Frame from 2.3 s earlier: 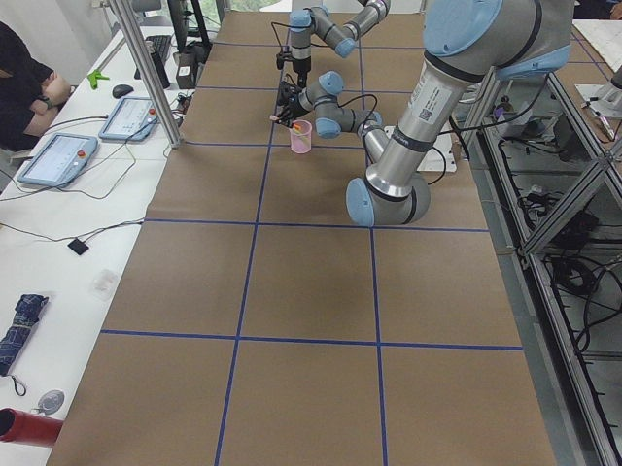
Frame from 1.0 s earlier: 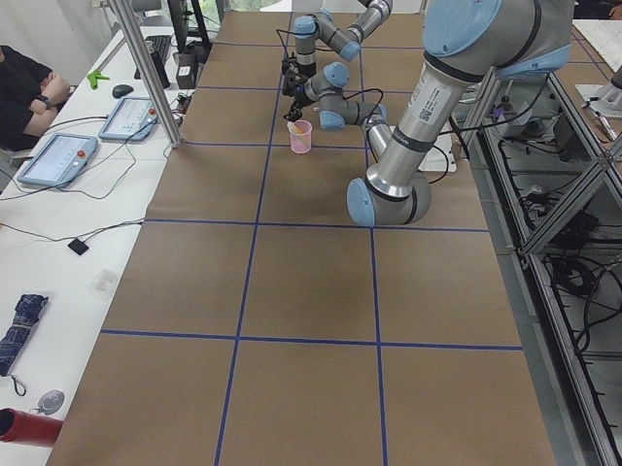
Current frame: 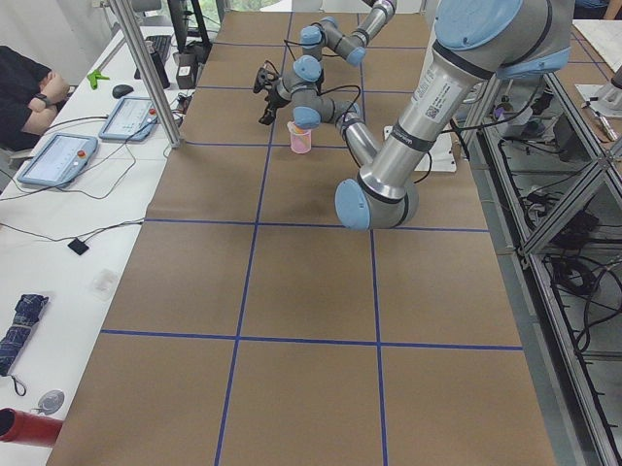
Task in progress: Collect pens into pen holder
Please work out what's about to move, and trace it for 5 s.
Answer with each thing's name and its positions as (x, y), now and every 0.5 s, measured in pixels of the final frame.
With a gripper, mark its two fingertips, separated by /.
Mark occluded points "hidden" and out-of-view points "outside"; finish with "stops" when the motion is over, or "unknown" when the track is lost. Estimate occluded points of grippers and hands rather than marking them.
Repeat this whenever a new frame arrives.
purple pen: hidden hidden (327, 110) (327, 110) (327, 110) (318, 103) (310, 97) (301, 90) (286, 87) (283, 90) (287, 98)
robot's left gripper: (260, 122)/(266, 103) (245, 134)/(252, 115) (240, 141)/(248, 122) (239, 142)/(248, 123) (239, 142)/(247, 123) (239, 142)/(247, 124) (238, 144)/(245, 126) (229, 166)/(238, 147) (219, 208)/(230, 185) (218, 224)/(230, 201) (220, 231)/(231, 207)
robot's right gripper: (319, 111)/(320, 99) (322, 113)/(323, 102) (324, 113)/(325, 104) (325, 114)/(326, 106) (326, 114)/(326, 108) (325, 111)/(325, 109) (318, 103)/(318, 101) (298, 92)/(298, 90) (277, 85)/(278, 83) (279, 91)/(279, 89) (290, 103)/(290, 101)

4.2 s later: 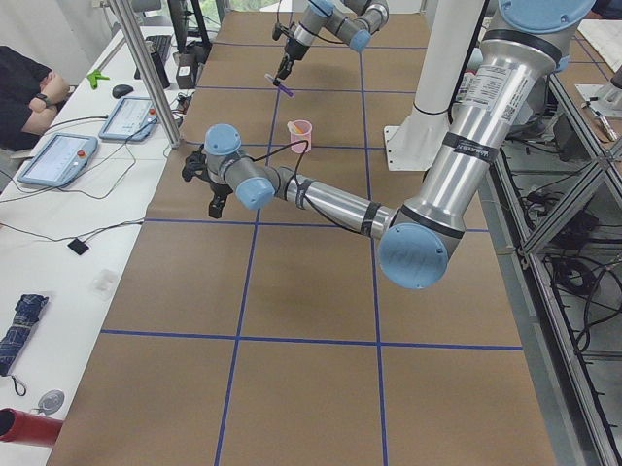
purple pen: (280, 85) (284, 93) (289, 101) (294, 109) (295, 112) (296, 114) (297, 120) (299, 133) stops
robot's left gripper: (218, 217)/(230, 194) (219, 228)/(231, 205) (221, 231)/(232, 207) (221, 232)/(232, 208) (221, 234)/(232, 211) (221, 234)/(232, 211) (221, 234)/(232, 211) (220, 233)/(231, 210) (211, 239)/(223, 215) (203, 263)/(216, 237) (195, 289)/(209, 260)
robot's right gripper: (275, 87)/(276, 85) (285, 97)/(285, 95) (290, 106)/(290, 104) (290, 109)/(290, 107) (290, 112)/(290, 109) (292, 115)/(292, 112) (294, 118)/(293, 114) (296, 120)/(294, 108) (290, 103)/(287, 92) (282, 68)/(278, 58) (284, 36)/(279, 26)

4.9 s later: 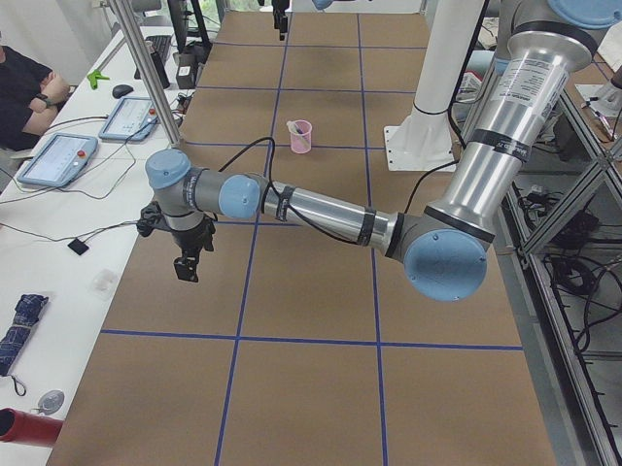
robot's left gripper: (196, 280)/(210, 252) (215, 337)/(226, 303) (235, 361)/(243, 325) (241, 366)/(248, 329) (240, 359)/(247, 323) (241, 345)/(247, 310) (242, 339)/(247, 304) stops
robot's right gripper: (282, 42)/(278, 32) (290, 21)/(286, 12) (297, 15)/(295, 8) (302, 15)/(300, 9) (303, 12)/(303, 7) (301, 10)/(301, 5) (302, 10)/(303, 5) (311, 10)/(312, 5) stops

